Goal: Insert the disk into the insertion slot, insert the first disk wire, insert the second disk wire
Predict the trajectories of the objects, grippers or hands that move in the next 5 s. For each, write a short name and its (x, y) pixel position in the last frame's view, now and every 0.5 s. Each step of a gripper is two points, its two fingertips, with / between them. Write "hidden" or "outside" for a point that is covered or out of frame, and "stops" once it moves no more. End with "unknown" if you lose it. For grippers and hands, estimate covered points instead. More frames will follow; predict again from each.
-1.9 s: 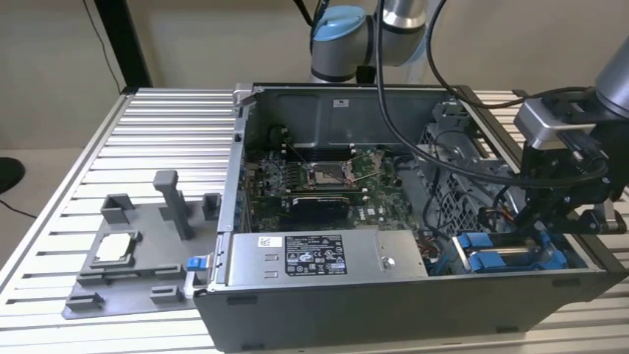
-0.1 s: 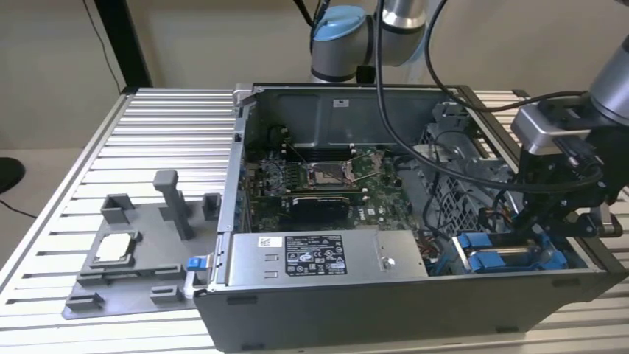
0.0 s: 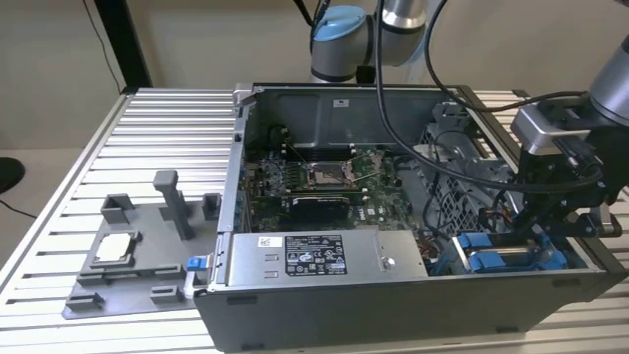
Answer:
gripper: (521, 230)/(521, 230) (521, 231)/(521, 231) (523, 229)/(523, 229) (526, 224)/(526, 224) (529, 217)/(529, 217) (535, 208)/(535, 208) (537, 207)/(537, 207) (549, 205)/(549, 205) (561, 204)/(561, 204) (557, 203)/(557, 203) (553, 200)/(553, 200)

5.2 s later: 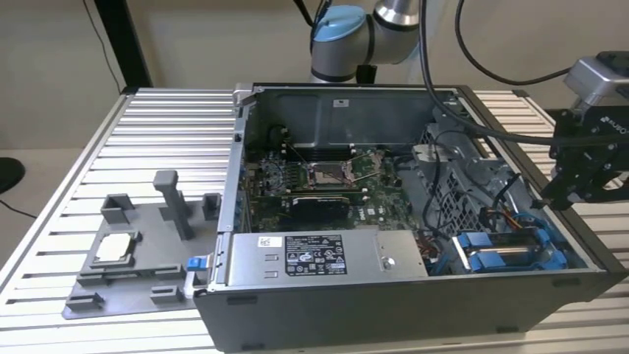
gripper: (552, 199)/(552, 199) (551, 199)/(551, 199) (550, 198)/(550, 198) (538, 166)/(579, 220) (535, 168)/(576, 221) (533, 169)/(573, 222) (532, 169)/(572, 222) (532, 169)/(571, 222) (540, 191)/(551, 206) (543, 199)/(543, 199) (538, 197)/(538, 197)

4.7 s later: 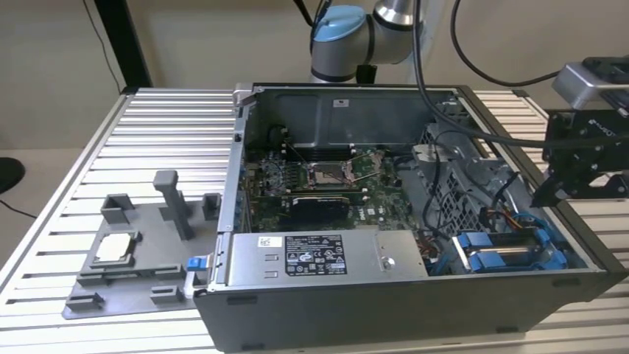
gripper: (542, 198)/(542, 198) (534, 197)/(534, 197) (525, 197)/(525, 197) (518, 196)/(518, 196) (515, 199)/(515, 199) (515, 202)/(515, 202) (518, 209)/(518, 209) (520, 213)/(520, 213) stops

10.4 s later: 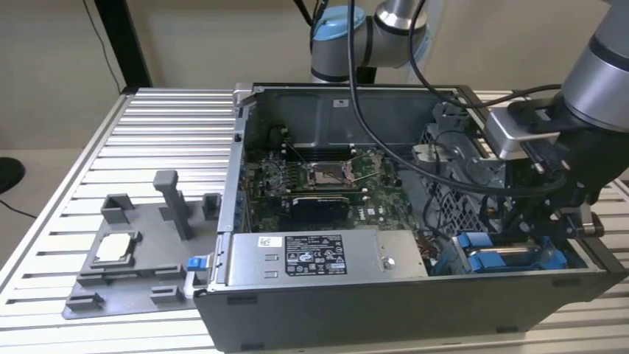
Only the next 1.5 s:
gripper: (513, 228)/(513, 228) (512, 229)/(512, 229) (511, 230)/(511, 230) (501, 207)/(527, 249)

